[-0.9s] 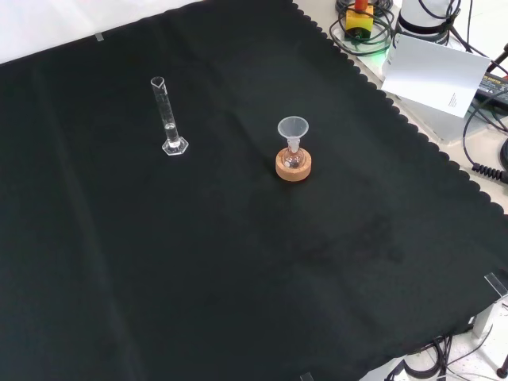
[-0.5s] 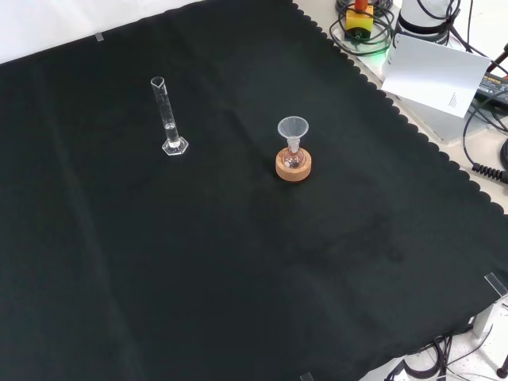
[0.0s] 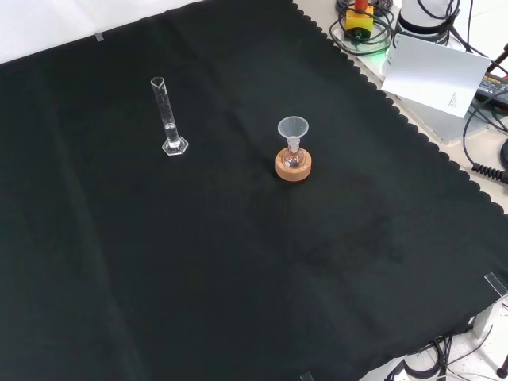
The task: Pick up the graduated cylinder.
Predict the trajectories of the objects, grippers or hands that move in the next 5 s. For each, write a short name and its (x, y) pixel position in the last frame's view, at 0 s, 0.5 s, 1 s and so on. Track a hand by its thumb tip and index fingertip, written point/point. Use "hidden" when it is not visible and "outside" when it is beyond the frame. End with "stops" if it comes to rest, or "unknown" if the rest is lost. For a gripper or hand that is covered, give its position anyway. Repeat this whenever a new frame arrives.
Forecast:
five-fingered robot hand: outside outside outside (203, 35)/(153, 24) outside outside (171, 55)/(118, 42) (173, 82)/(121, 73) (172, 83)/(120, 73) (180, 93)/(130, 87) (187, 104)/(139, 102)

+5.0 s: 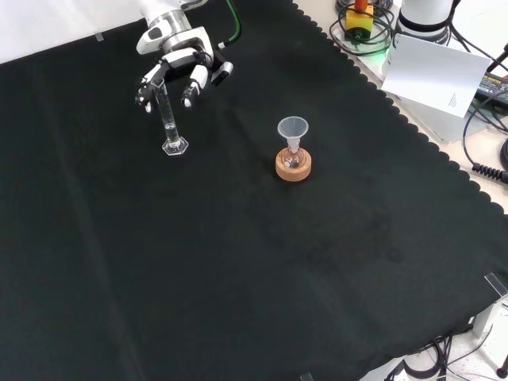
glass graduated cylinder: (167, 117) (167, 117) (169, 117) (167, 118) (165, 118) (164, 118) (163, 118) (163, 118) (165, 113) (173, 101) (181, 90)
five-fingered robot hand: (187, 104)/(139, 102) (186, 111)/(140, 109) (185, 117)/(144, 116) (182, 117)/(145, 118) (179, 118)/(144, 118) (176, 118)/(142, 119) (174, 118)/(141, 119) (172, 118)/(146, 120) (173, 116)/(153, 117) (182, 106)/(162, 108) (190, 98)/(170, 100)

